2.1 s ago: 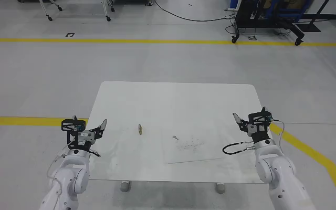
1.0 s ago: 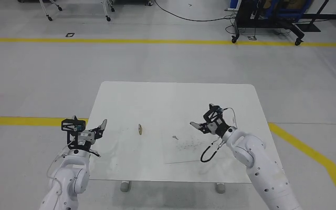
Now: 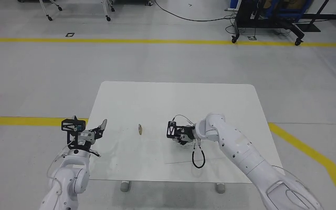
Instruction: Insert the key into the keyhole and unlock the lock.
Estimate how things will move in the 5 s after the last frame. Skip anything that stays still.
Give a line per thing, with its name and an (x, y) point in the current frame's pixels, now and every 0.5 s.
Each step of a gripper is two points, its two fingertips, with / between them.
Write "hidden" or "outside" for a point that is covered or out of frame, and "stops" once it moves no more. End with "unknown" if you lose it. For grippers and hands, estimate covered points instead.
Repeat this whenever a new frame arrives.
small silver key: hidden hidden hidden (175, 132) (181, 129) (187, 125) (186, 125) (180, 122) (175, 122) (174, 120) (167, 124)
robot's left gripper: (75, 117)/(109, 121) (75, 117)/(109, 121) (75, 117)/(109, 121) (116, 109)/(144, 126) (143, 108)/(166, 128) (147, 106)/(170, 124) (140, 104)/(165, 119) (160, 112)/(157, 126) (162, 113)/(160, 125) (165, 117)/(165, 127) (164, 117)/(163, 132)
robot's right gripper: (173, 141)/(173, 136) (172, 137)/(172, 136) (171, 135)/(171, 135) (173, 132)/(173, 132) (177, 130)/(177, 130) (186, 124)/(186, 124) (186, 125)/(186, 125) (183, 119)/(183, 119) (179, 119)/(179, 118) (177, 117)/(177, 117) (170, 120)/(170, 120)

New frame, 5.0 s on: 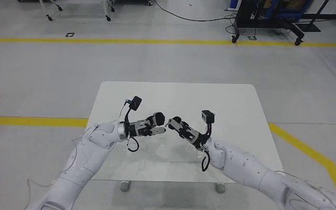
small silver key: (167, 124) (169, 122) (168, 121) (167, 121) (165, 119) (162, 116) (166, 124) (169, 134) (170, 135) (171, 136) (182, 129)
robot's left gripper: (164, 117)/(163, 132) (168, 121)/(168, 127) (168, 122)/(168, 122) (167, 120)/(167, 120) (166, 119)/(166, 119) (161, 114)/(161, 114) (165, 121)/(165, 121) (168, 131)/(168, 131) (170, 132)/(170, 132) (171, 133)/(171, 133) (167, 130)/(169, 130)
robot's right gripper: (170, 120)/(170, 120) (169, 119)/(169, 119) (170, 119)/(170, 119) (170, 120)/(170, 119) (167, 124)/(167, 124) (175, 125)/(173, 116) (175, 127)/(173, 121) (178, 127)/(177, 131) (172, 133)/(172, 134) (170, 135)/(170, 135) (188, 128)/(187, 128)

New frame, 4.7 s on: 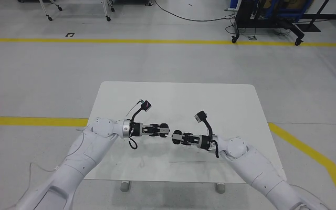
small silver key: (171, 136) (190, 125) (205, 116) (205, 116) (205, 116) (205, 116) (205, 116) (203, 113) (192, 103) (175, 102) (170, 110)
brass padlock: hidden hidden (140, 129) (140, 129) hidden (142, 129) (149, 127) (166, 119) (170, 122) (168, 126) (165, 118)
robot's left gripper: (170, 130)/(170, 131) (165, 130)/(167, 130) (146, 118)/(163, 131) (122, 124)/(148, 130) (130, 128)/(149, 132) (141, 127)/(143, 128) (146, 126)/(147, 126) (168, 117)/(168, 117) (168, 115)/(168, 115) (166, 127)/(166, 127) (167, 115)/(167, 115)
robot's right gripper: (171, 135)/(171, 135) (205, 118)/(205, 118) (207, 116)/(207, 116) (207, 116)/(207, 116) (207, 116)/(207, 116) (207, 116)/(207, 116) (207, 116)/(207, 116) (207, 116)/(207, 116) (198, 105)/(198, 105) (176, 100)/(176, 100) (172, 108)/(172, 109)

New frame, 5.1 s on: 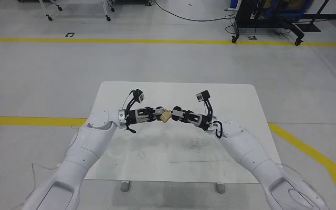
small silver key: (170, 111) (170, 108) (182, 108) (189, 111) (187, 115) (186, 119) (178, 119) hidden hidden hidden hidden
brass padlock: (165, 116) (165, 118) (171, 115) (174, 114) (173, 115) (171, 117) (171, 119) stops
robot's left gripper: (166, 111)/(166, 111) (164, 110)/(164, 110) (178, 111)/(178, 111) (178, 110)/(179, 110) (175, 113)/(175, 113) (177, 116)/(177, 116) (177, 119)/(177, 119) (175, 118)/(175, 118) (176, 120)/(176, 119) stops
robot's right gripper: (171, 111)/(171, 111) (173, 108)/(173, 108) (190, 109)/(190, 109) (193, 109)/(193, 109) (195, 109)/(195, 109) (188, 120)/(188, 120) (179, 119)/(179, 119) (177, 123)/(177, 123) stops

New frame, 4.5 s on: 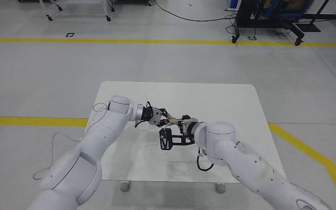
brass padlock: (171, 120) (172, 121) (172, 121) (173, 121) (173, 119) (173, 119) (172, 120) (172, 120) (171, 119) (171, 112) (171, 106)
robot's left gripper: (176, 120)/(176, 120) (176, 121)/(177, 120) (177, 121)/(177, 120) (177, 121)/(177, 121) (176, 118)/(176, 118) (177, 119)/(177, 118) (177, 120)/(177, 119) (178, 120)/(178, 120) (177, 119)/(177, 119) (177, 113)/(177, 113) (175, 103)/(175, 103)
robot's right gripper: (178, 123)/(178, 123) (178, 123)/(178, 123) (178, 124)/(178, 124) (179, 124)/(179, 123) (178, 123)/(178, 123) (178, 123)/(178, 123) (178, 123)/(178, 123) (178, 123)/(178, 122) (174, 126)/(174, 119) (167, 137)/(173, 102) (174, 145)/(175, 111)

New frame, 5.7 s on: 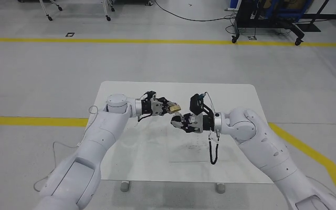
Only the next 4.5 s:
small silver key: (177, 113) (175, 111) (174, 102) hidden hidden hidden (174, 102) (171, 112) (180, 133) (188, 139)
brass padlock: (174, 108) (173, 105) (171, 96) (170, 97) (170, 98) (170, 97) (170, 97) (170, 105) (177, 128) (184, 138)
robot's left gripper: (178, 105)/(178, 105) (178, 102)/(178, 102) (174, 92)/(174, 92) (173, 93)/(173, 93) (173, 95)/(173, 95) (173, 93)/(173, 93) (172, 92)/(172, 91) (176, 100)/(176, 100) (178, 127)/(178, 126) (181, 139)/(182, 139)
robot's right gripper: (170, 123)/(170, 123) (169, 117)/(169, 116) (173, 111)/(177, 103) (171, 107)/(176, 99) (172, 103)/(172, 103) (174, 100)/(174, 100) (175, 103)/(175, 103) (198, 101)/(216, 86) (228, 100)/(250, 88) (228, 100)/(250, 88)

